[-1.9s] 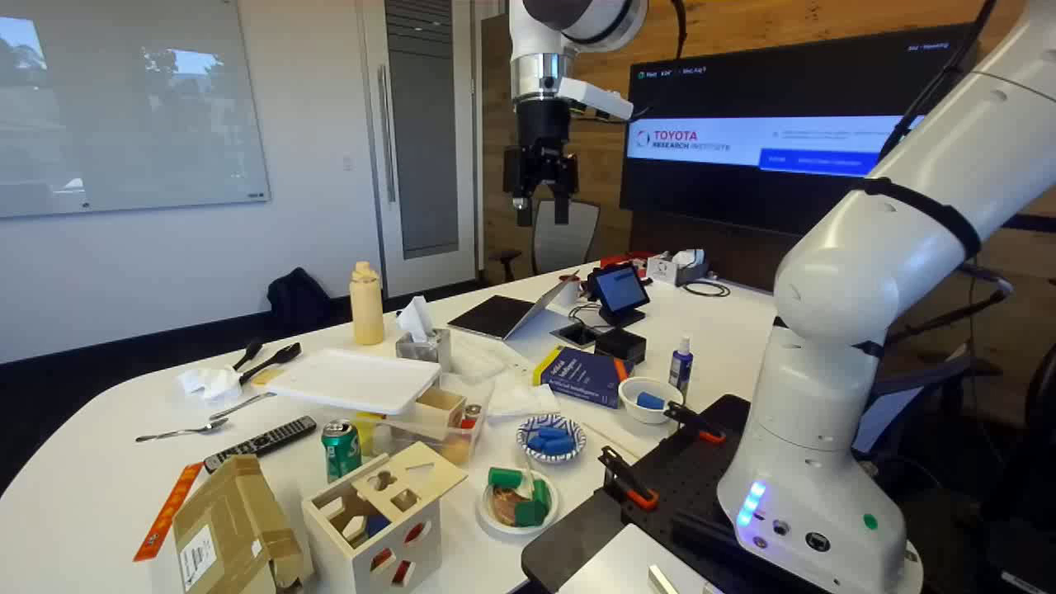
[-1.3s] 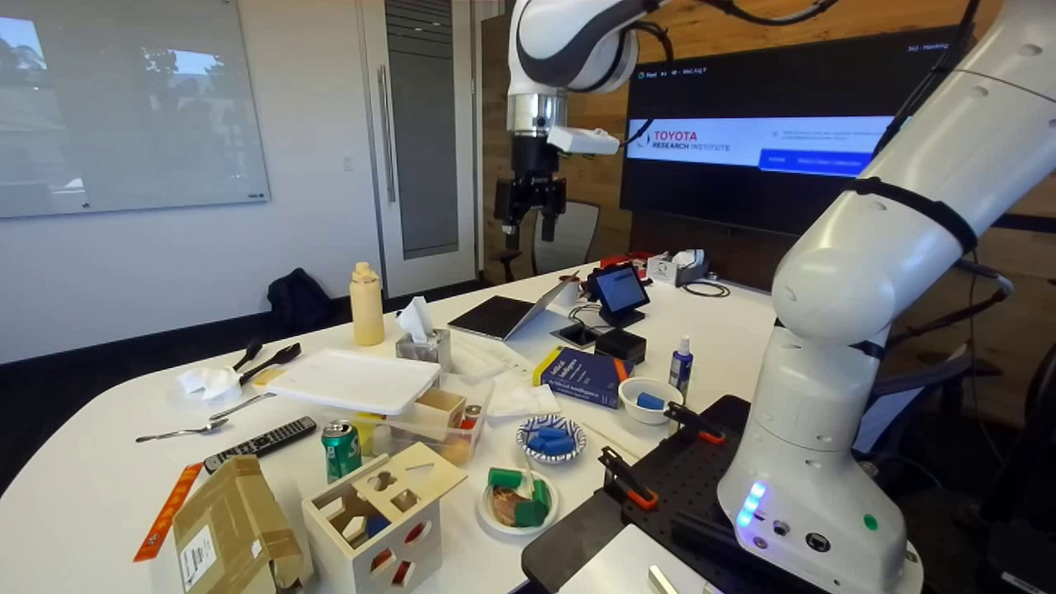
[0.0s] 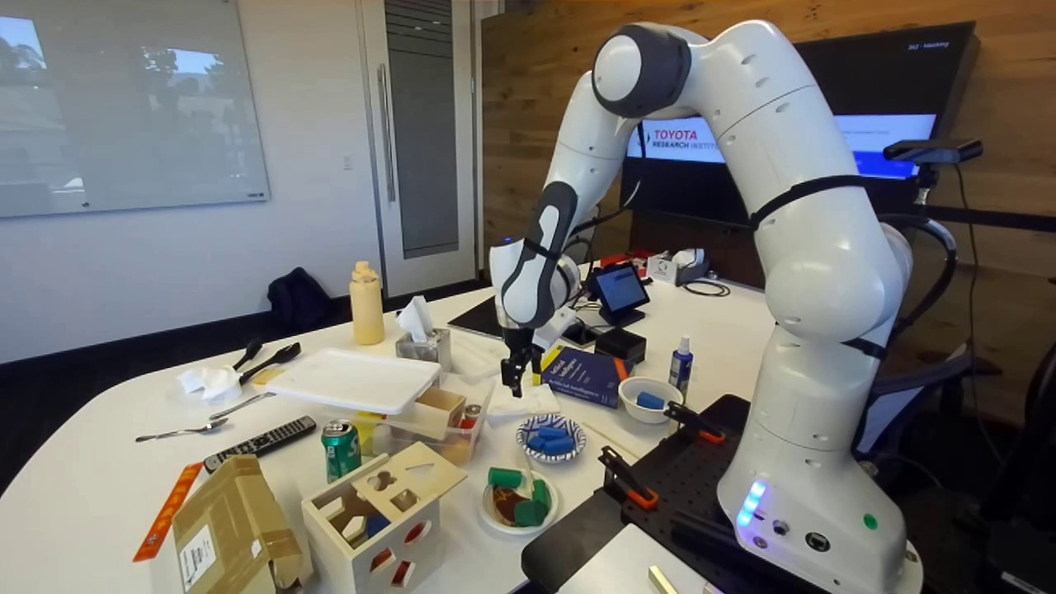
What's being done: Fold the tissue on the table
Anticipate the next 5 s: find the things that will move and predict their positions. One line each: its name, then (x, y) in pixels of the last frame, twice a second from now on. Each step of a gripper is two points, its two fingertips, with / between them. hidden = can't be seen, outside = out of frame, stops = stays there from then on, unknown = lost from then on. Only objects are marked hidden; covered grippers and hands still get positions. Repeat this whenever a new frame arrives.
gripper: (535, 373)/(518, 395) (522, 388)/(506, 412) (519, 395)/(502, 419) (510, 404)/(496, 421) (504, 415)/(500, 418) (523, 415)/(522, 415) (527, 400)/(526, 400) (513, 393)/(512, 393) (500, 398)/(500, 398) (494, 383)/(493, 383) (503, 380)/(503, 380)

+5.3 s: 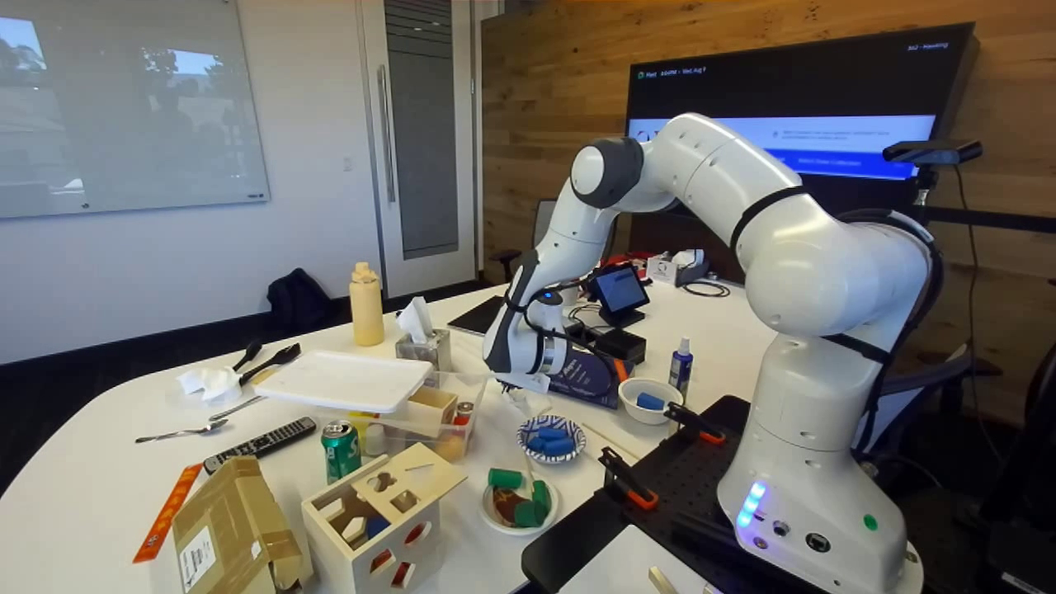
gripper: (507, 390)/(506, 390) (501, 399)/(500, 399) (501, 399)/(501, 399) (501, 399)/(501, 399) (503, 391)/(503, 391) (509, 391)/(509, 390) (519, 399)/(514, 396) (510, 399)/(488, 387) (523, 399)/(495, 384) (528, 392)/(499, 379) (527, 385)/(497, 377)

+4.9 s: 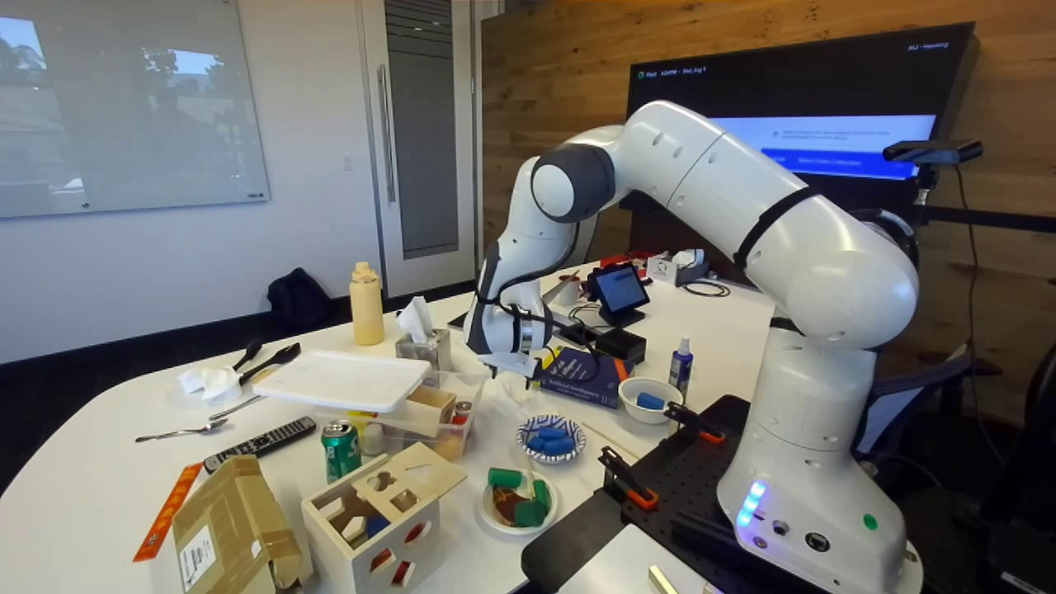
gripper: (528, 385)/(497, 376) (526, 385)/(496, 379) (521, 388)/(491, 382) (513, 389)/(498, 387) (504, 388)/(504, 388) (500, 384)/(499, 384) (503, 378)/(502, 378) (492, 355)/(492, 355) (490, 346)/(489, 346) (492, 370)/(491, 370) (489, 370)/(488, 370)

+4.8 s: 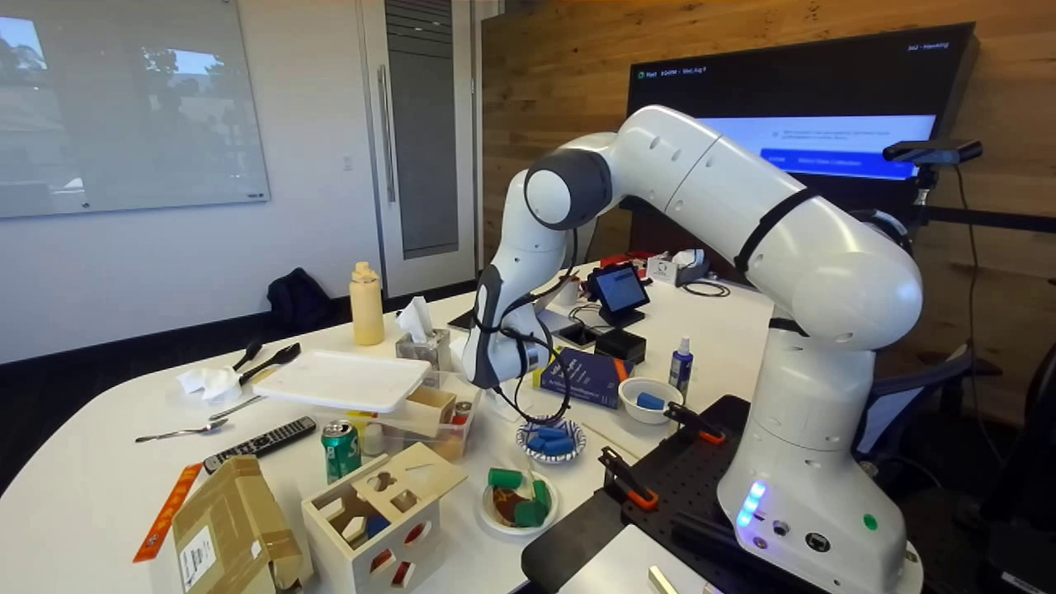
gripper: (490, 374)/(489, 374) (496, 374)/(496, 374) (510, 385)/(510, 385) (532, 405)/(532, 405) (548, 415)/(548, 414) (549, 403)/(548, 402) (543, 373)/(542, 372) (521, 371)/(521, 371) (536, 382)/(535, 381) (541, 388)/(540, 387) (540, 392)/(527, 377)

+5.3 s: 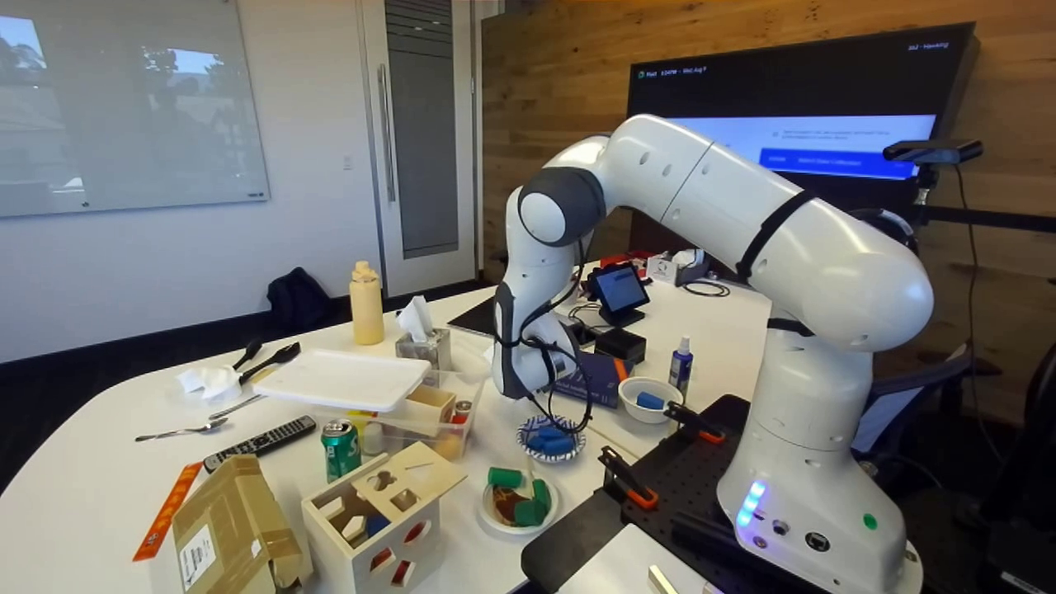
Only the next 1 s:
gripper: (540, 387)/(520, 367) (552, 365)/(528, 344) (559, 361)/(532, 342)

